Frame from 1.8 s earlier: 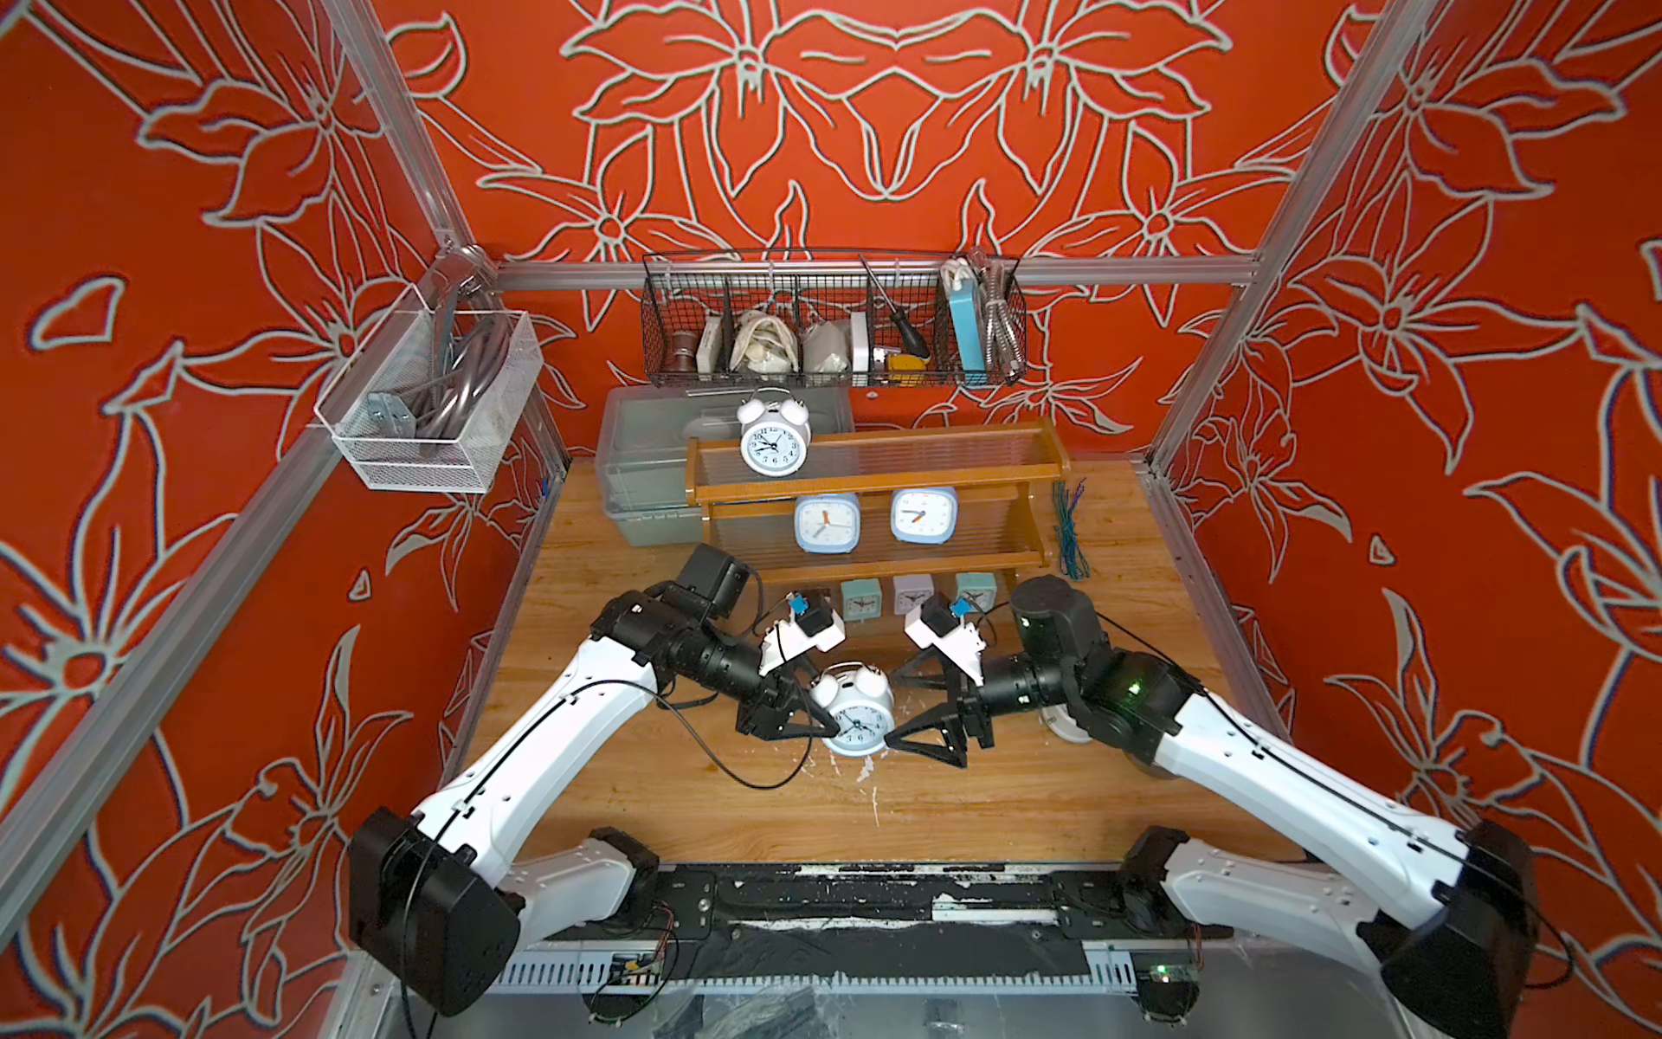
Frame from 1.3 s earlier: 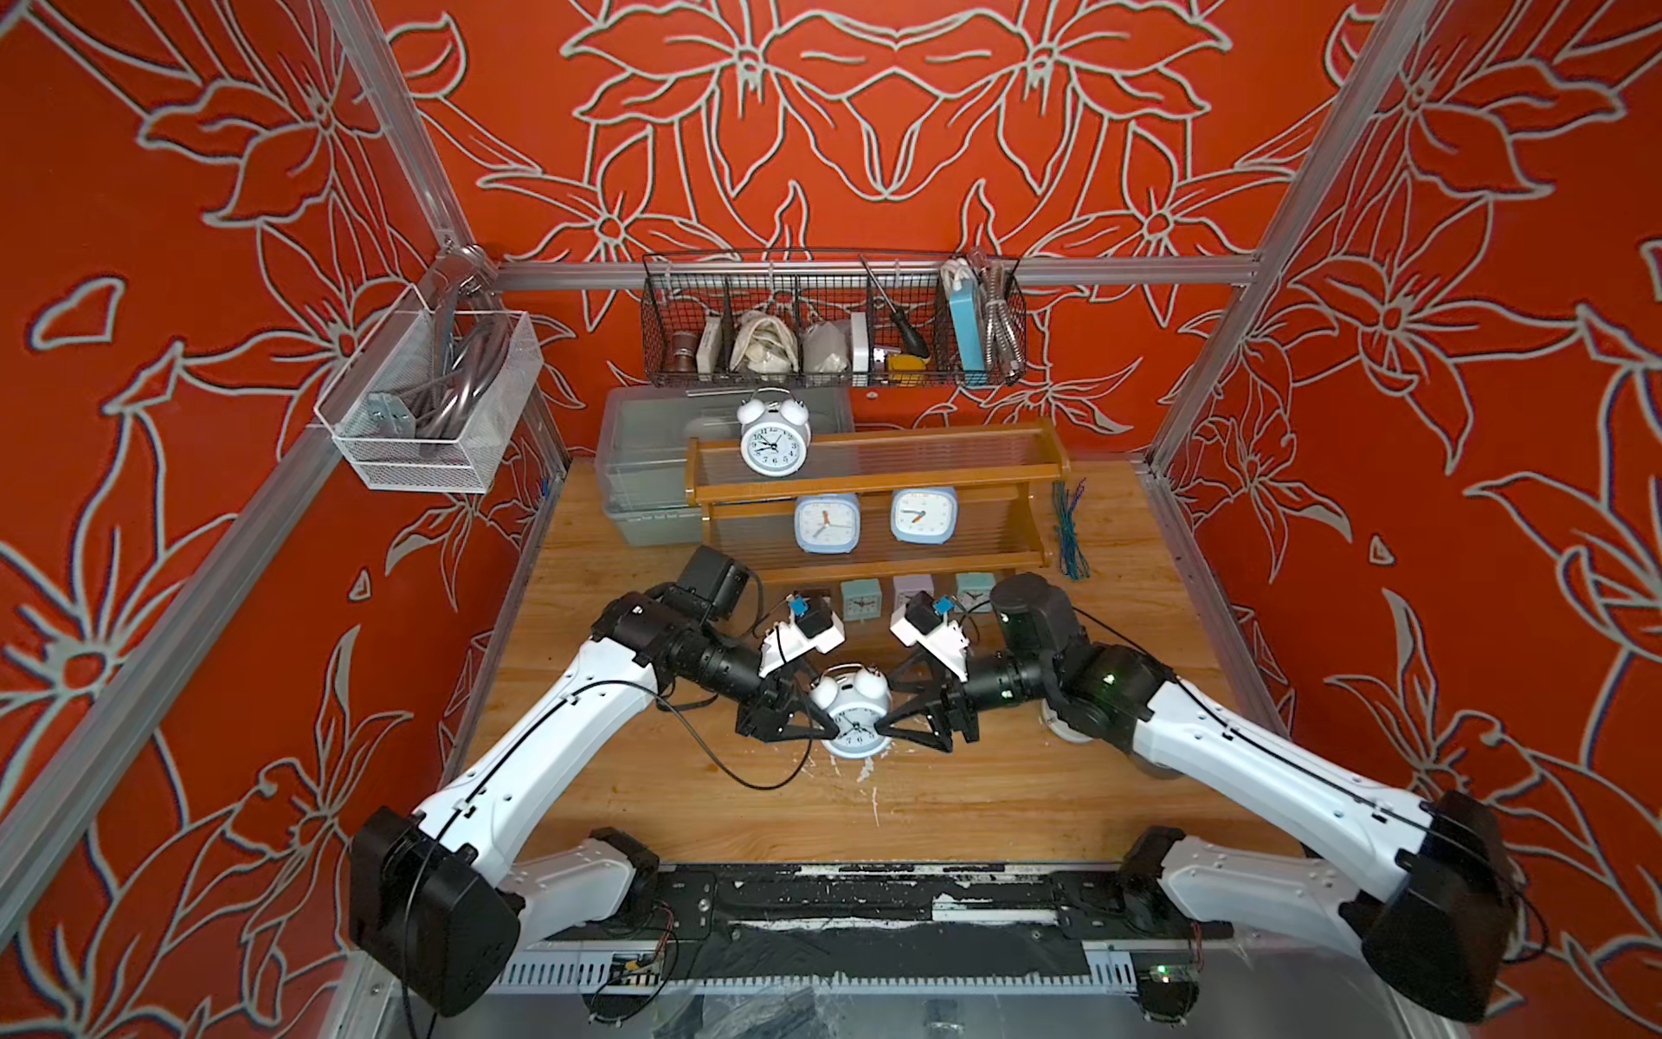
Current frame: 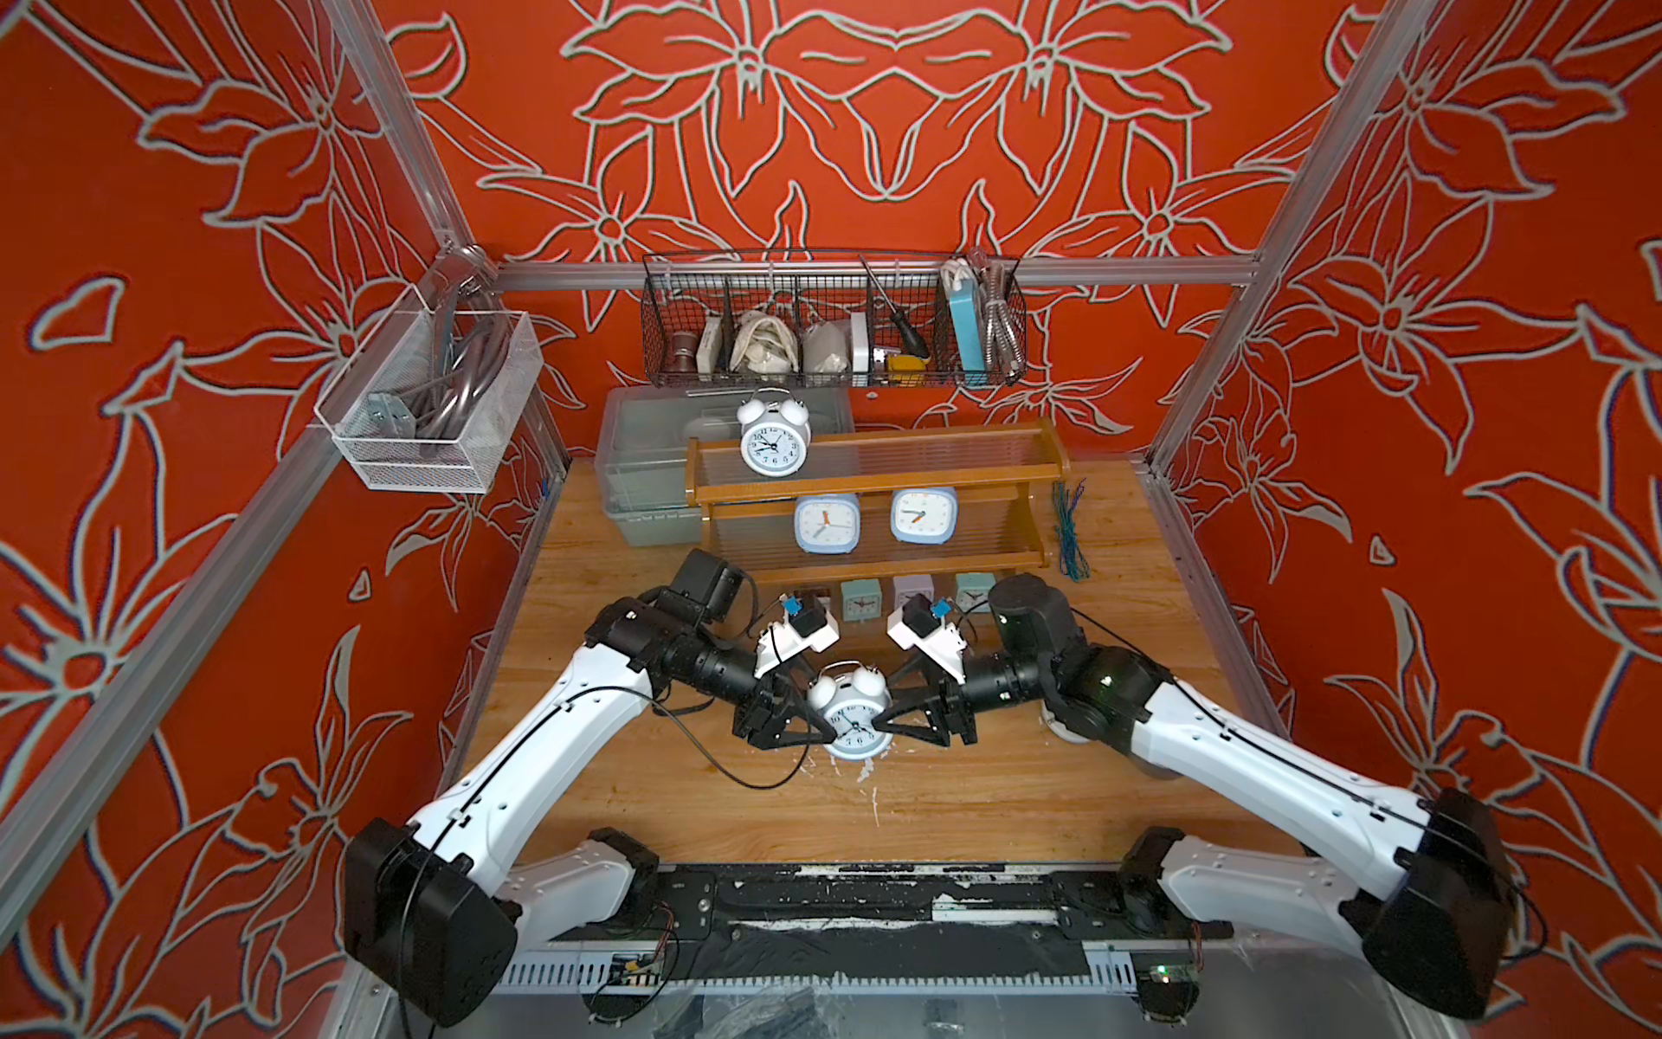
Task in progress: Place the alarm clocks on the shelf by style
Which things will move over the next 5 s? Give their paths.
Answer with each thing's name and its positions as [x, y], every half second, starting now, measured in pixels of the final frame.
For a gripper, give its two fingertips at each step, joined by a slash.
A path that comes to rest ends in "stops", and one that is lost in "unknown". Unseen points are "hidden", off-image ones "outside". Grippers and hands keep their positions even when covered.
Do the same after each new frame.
white twin-bell alarm clock: [854, 712] [888, 621] [900, 495] [886, 462] [868, 449] [849, 436] [857, 434] stops
robot's left gripper: [830, 697]/[833, 735] [799, 656]/[808, 695] [795, 663]/[804, 702] [793, 665]/[802, 703] stops
robot's right gripper: [873, 724]/[875, 694] [908, 636]/[916, 611] [921, 504]/[933, 483] [898, 453]/[906, 434] [878, 440]/[883, 421] [870, 443]/[874, 425] [877, 442]/[881, 424] [880, 441]/[884, 422] [879, 441]/[886, 418] [883, 452]/[895, 415] [928, 493]/[965, 465]

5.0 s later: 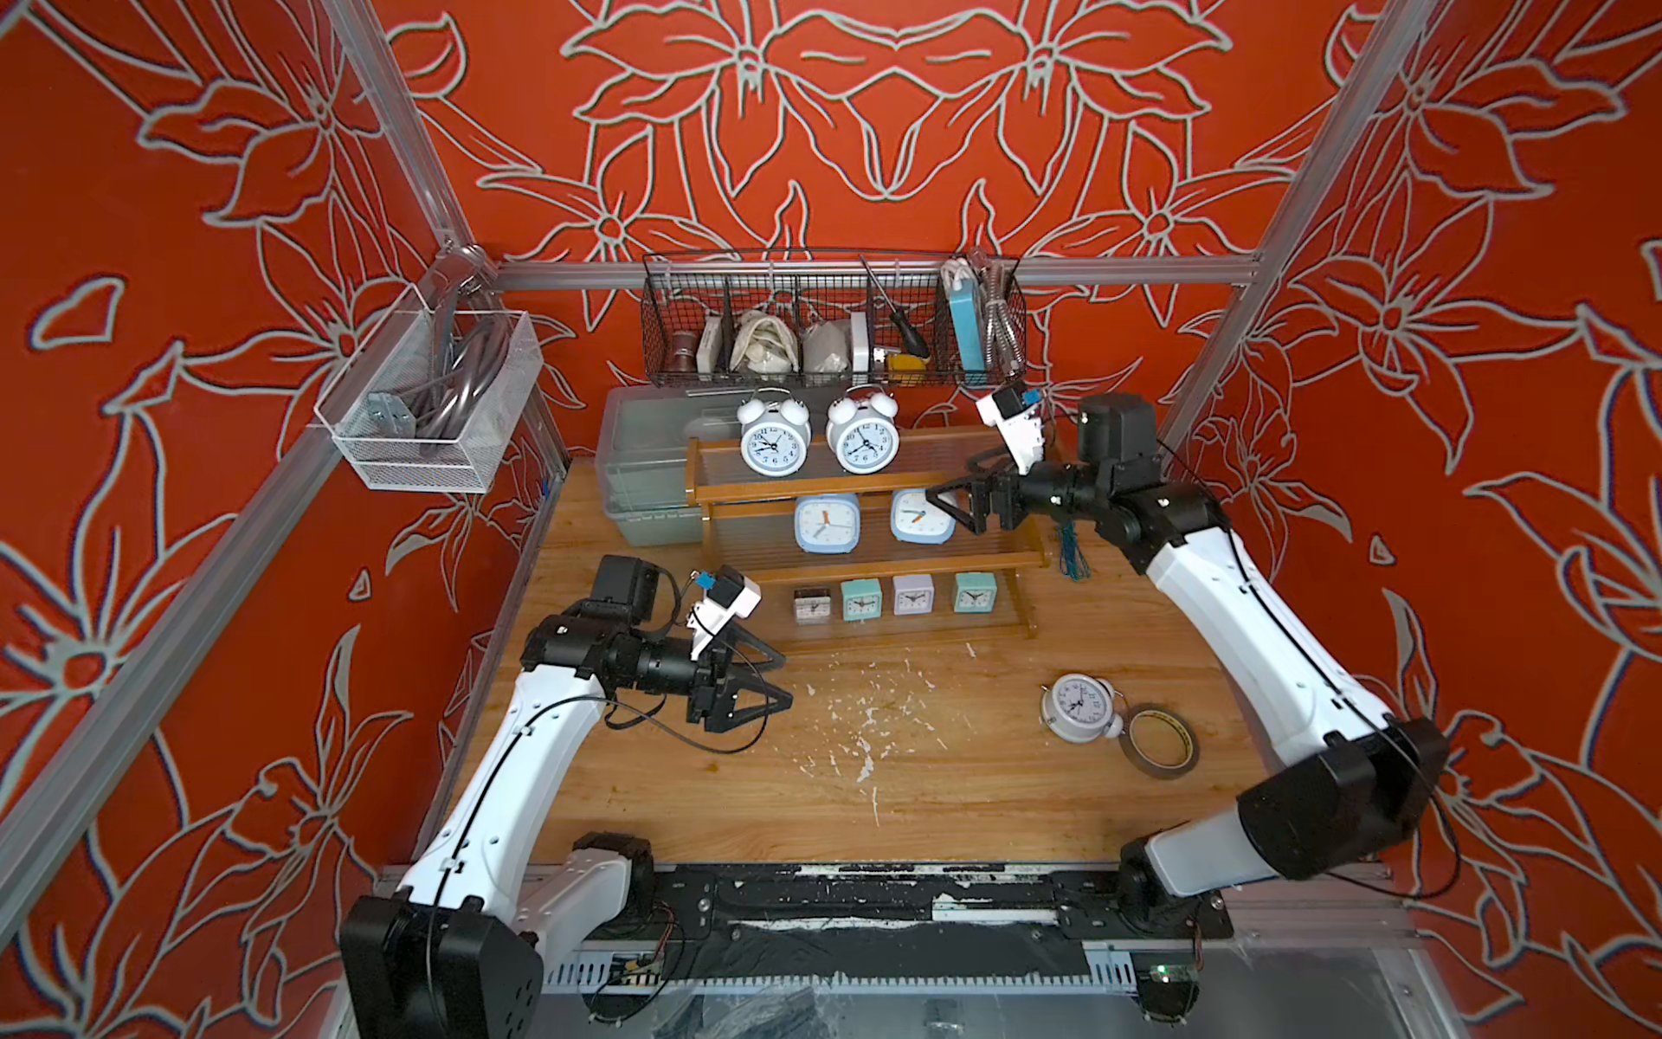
robot's right gripper: [928, 493]/[965, 465] [976, 594]/[1033, 583] [1034, 665]/[1106, 668] [1038, 695]/[1109, 700] [1049, 691]/[1122, 699] [1051, 706]/[1123, 716] [1050, 701]/[1109, 711] [1049, 697]/[1094, 703] [1039, 697]/[1110, 705] [1037, 684]/[1104, 699] [1032, 678]/[1095, 692]

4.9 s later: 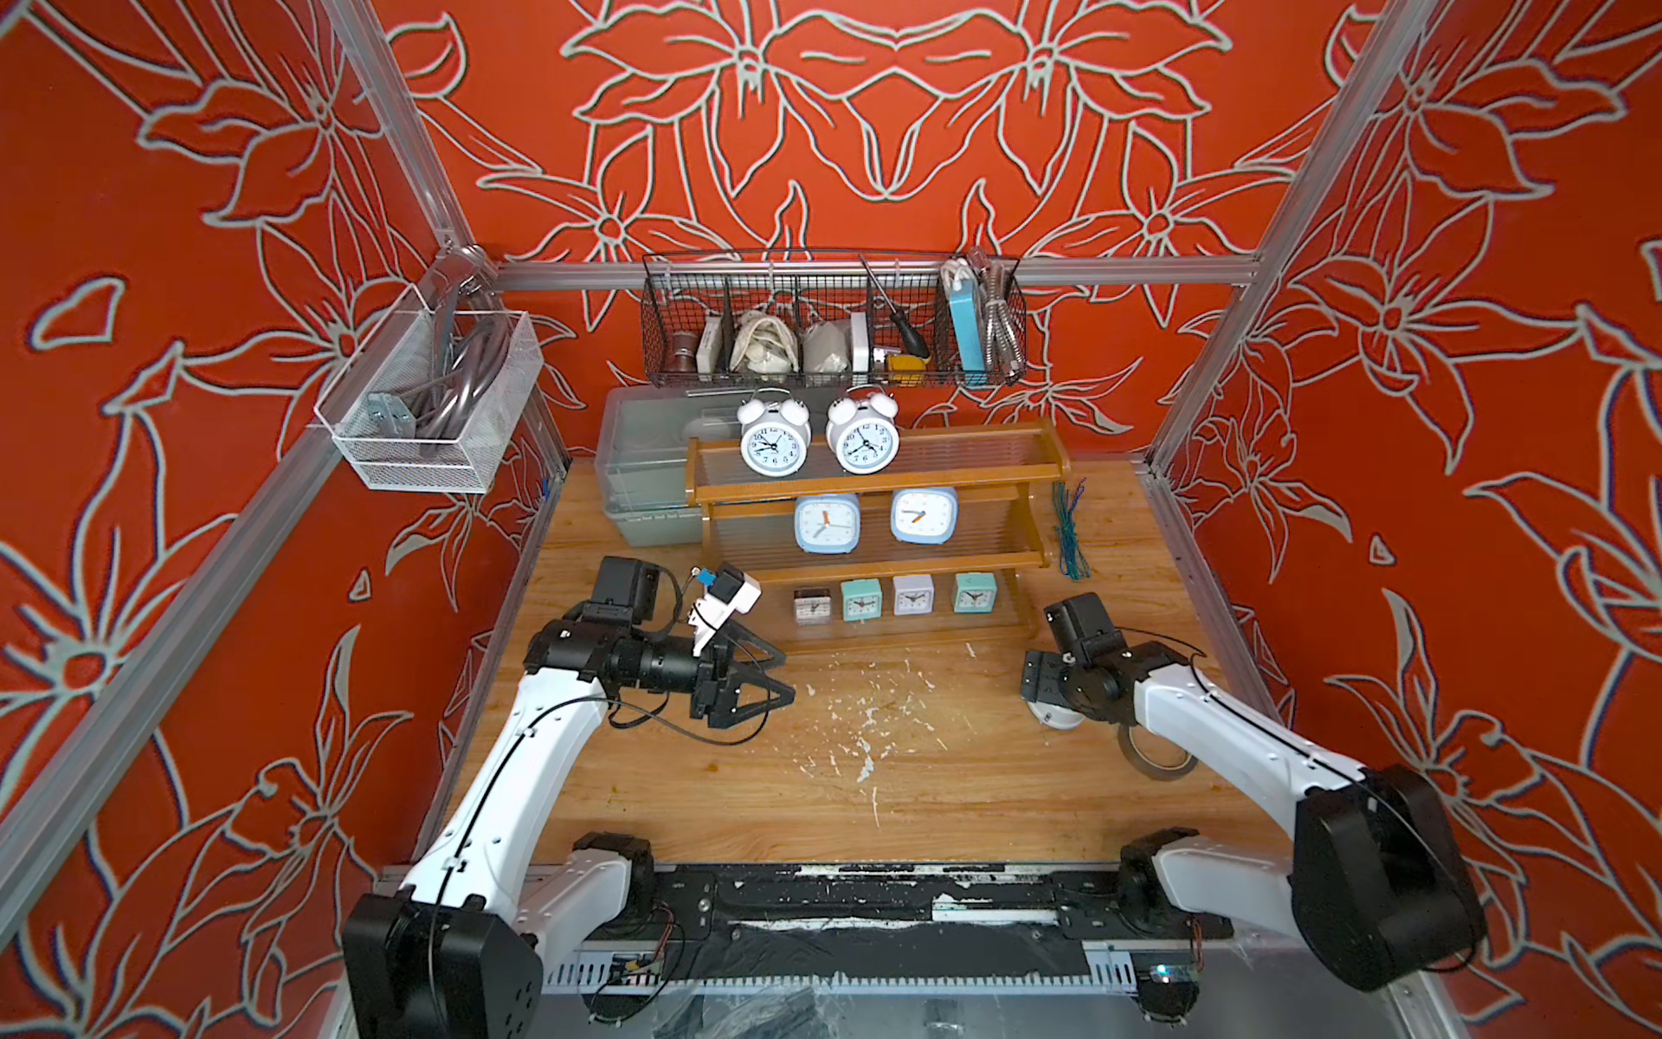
white twin-bell alarm clock: [1062, 694] [1045, 681] [1014, 671] [931, 674] [867, 677] [846, 676] [842, 677] [839, 678] [839, 690] [839, 702] [839, 707]
robot's left gripper: [783, 659]/[791, 694] [783, 659]/[792, 694] [786, 654]/[799, 679] [803, 660]/[823, 671] [807, 667]/[831, 668] [813, 676]/[837, 679] [815, 680]/[832, 684] [815, 681]/[830, 685] [818, 677]/[829, 692] [816, 696]/[820, 721] [816, 696]/[819, 722]
robot's right gripper: [1033, 680]/[1096, 693] [1030, 676]/[1087, 686] [995, 670]/[1049, 663] [912, 694]/[955, 652] [849, 708]/[888, 652] [829, 705]/[869, 648] [819, 703]/[860, 646] [819, 708]/[860, 648] [851, 730]/[879, 663] [884, 699]/[896, 654] [865, 705]/[866, 672]

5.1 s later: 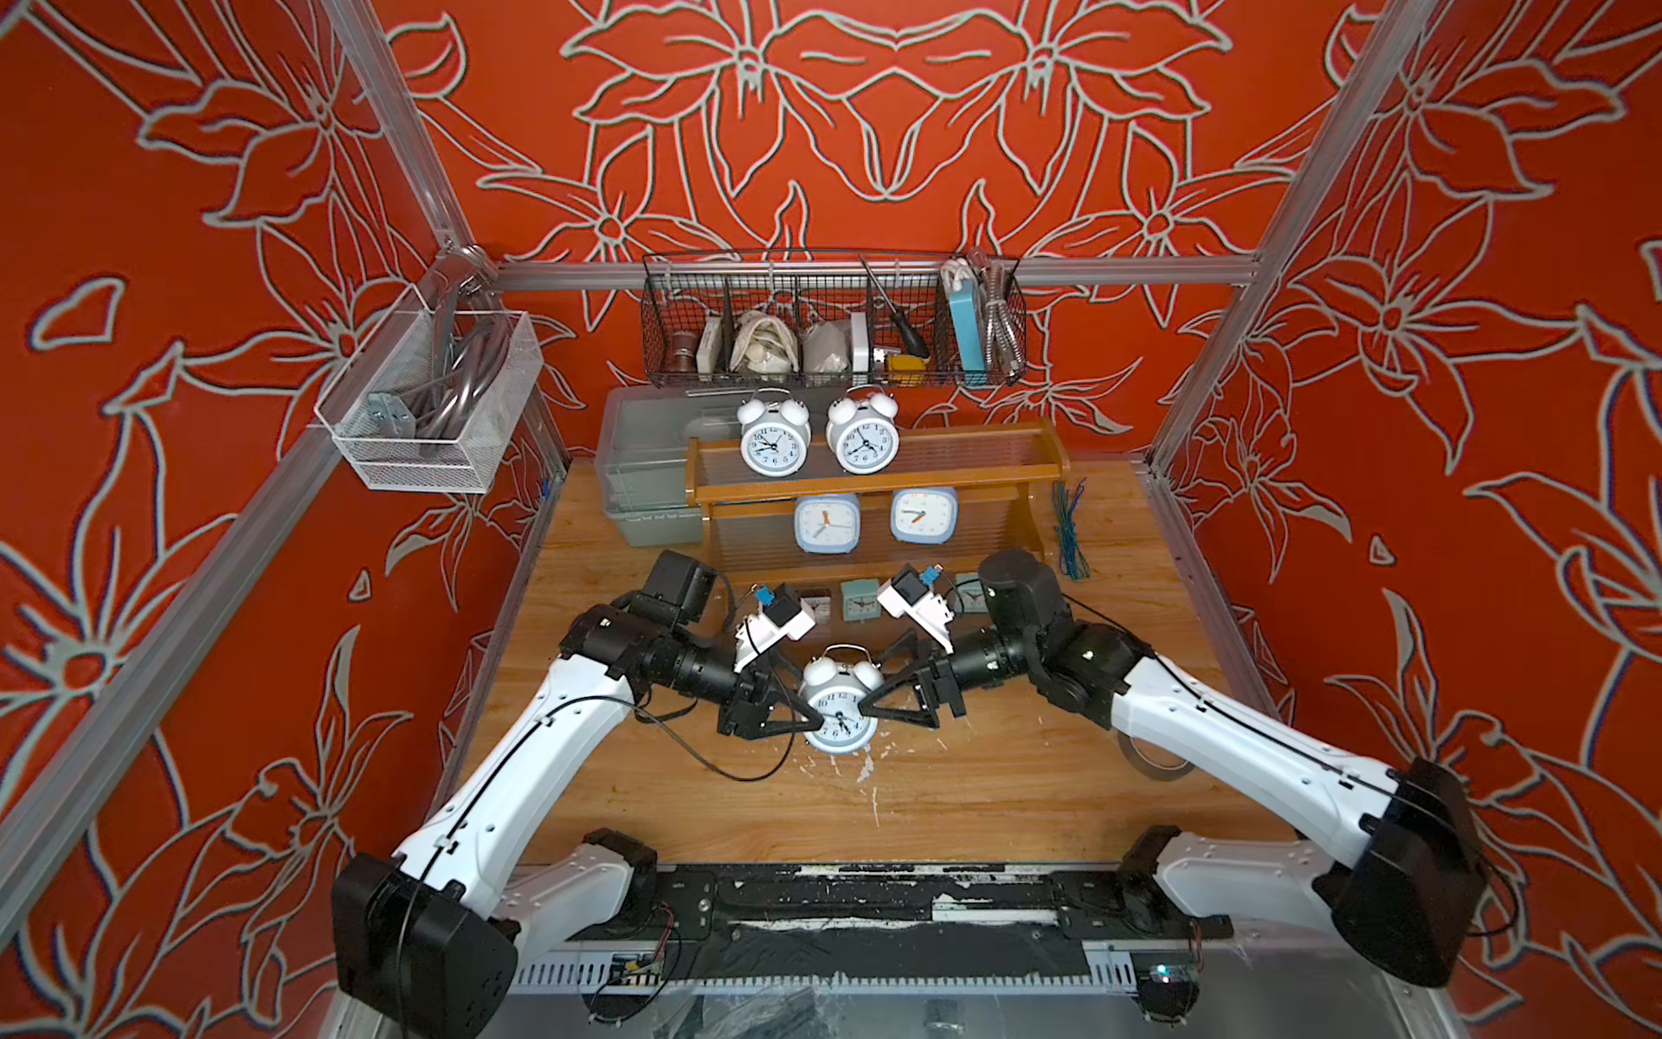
white twin-bell alarm clock: [839, 707] [839, 704] [841, 704] [904, 616] [930, 534] [956, 453] [956, 432] stops
robot's left gripper: [817, 695]/[820, 721] [817, 694]/[821, 718] [818, 693]/[822, 717] [807, 674]/[815, 711] [801, 670]/[809, 705] stops
robot's right gripper: [861, 708]/[863, 677] [860, 705]/[862, 681] [864, 704]/[864, 680] [922, 615]/[928, 598] [974, 489]/[987, 467] [974, 444]/[990, 426] [962, 429]/[978, 415] [954, 422]/[970, 408] [952, 421]/[969, 406] [948, 438]/[976, 414] [971, 444]/[1003, 418]

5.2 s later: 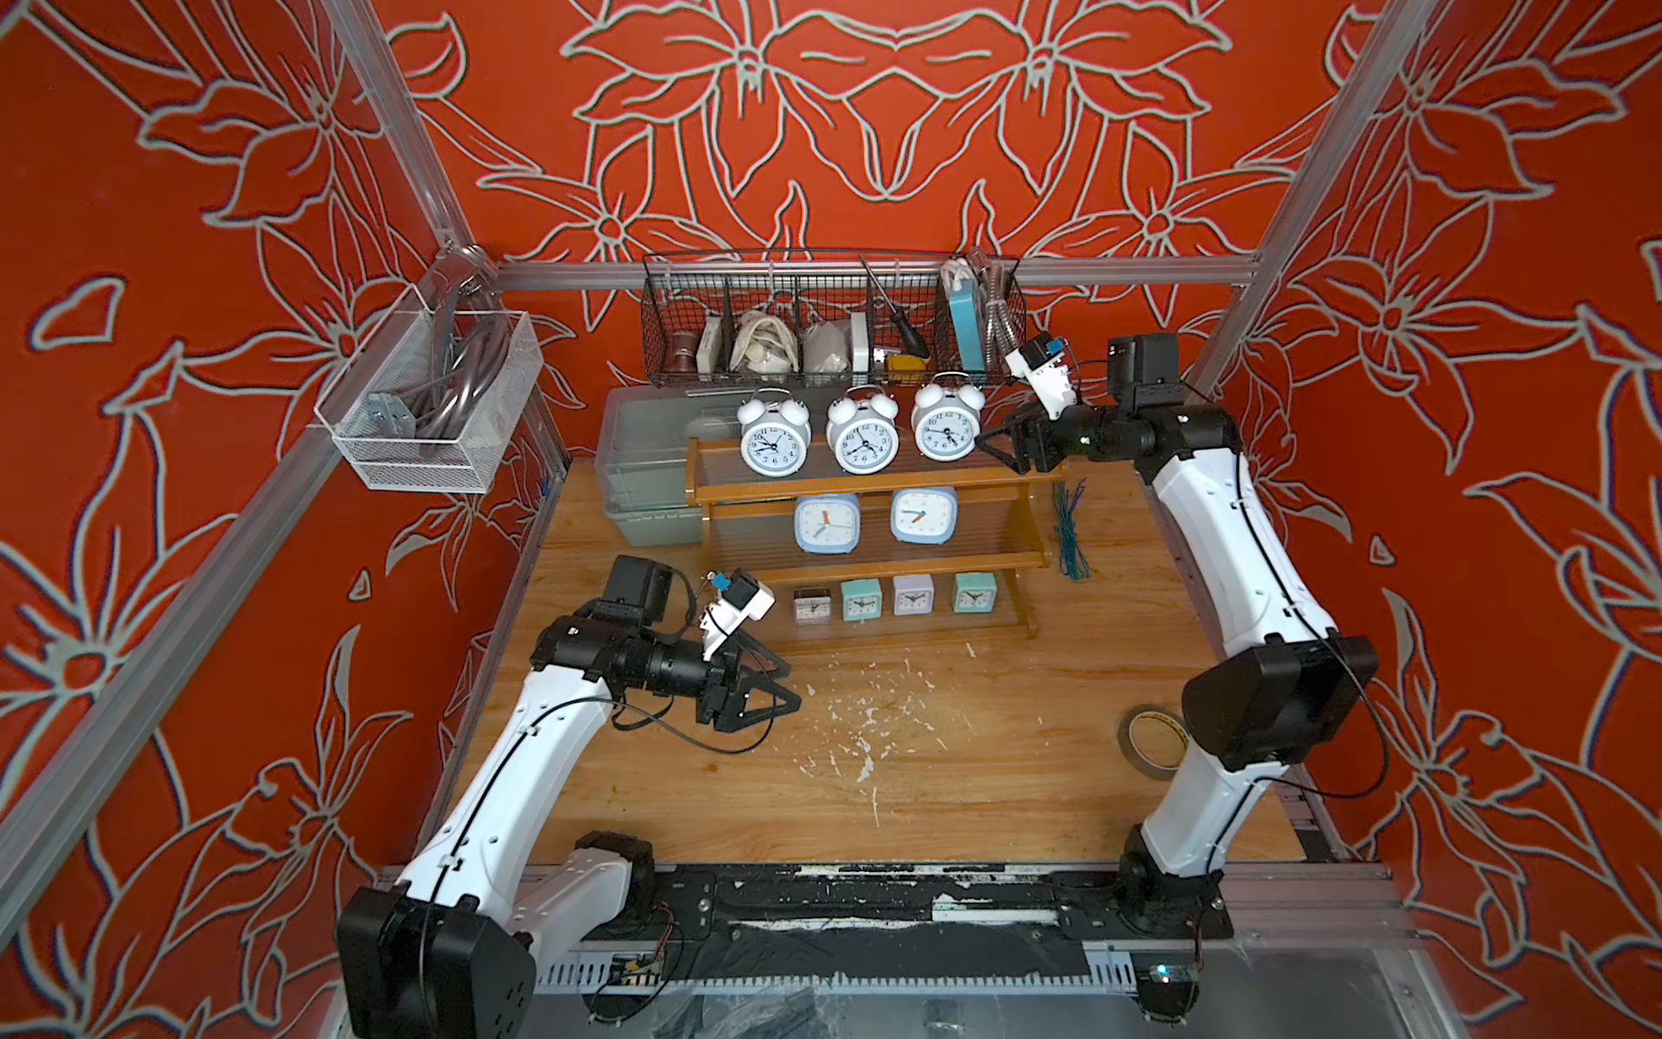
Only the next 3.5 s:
robot's left gripper: [788, 670]/[797, 702] [781, 664]/[792, 696] [742, 635]/[768, 663] [693, 637]/[741, 660] [667, 615]/[724, 629] [669, 622]/[725, 634] [661, 623]/[717, 629] [654, 613]/[711, 616]
robot's right gripper: [977, 440]/[1006, 419] [981, 451]/[1015, 430] [1049, 512]/[1114, 504] [1085, 568]/[1152, 578] [1065, 597]/[1128, 603] stops

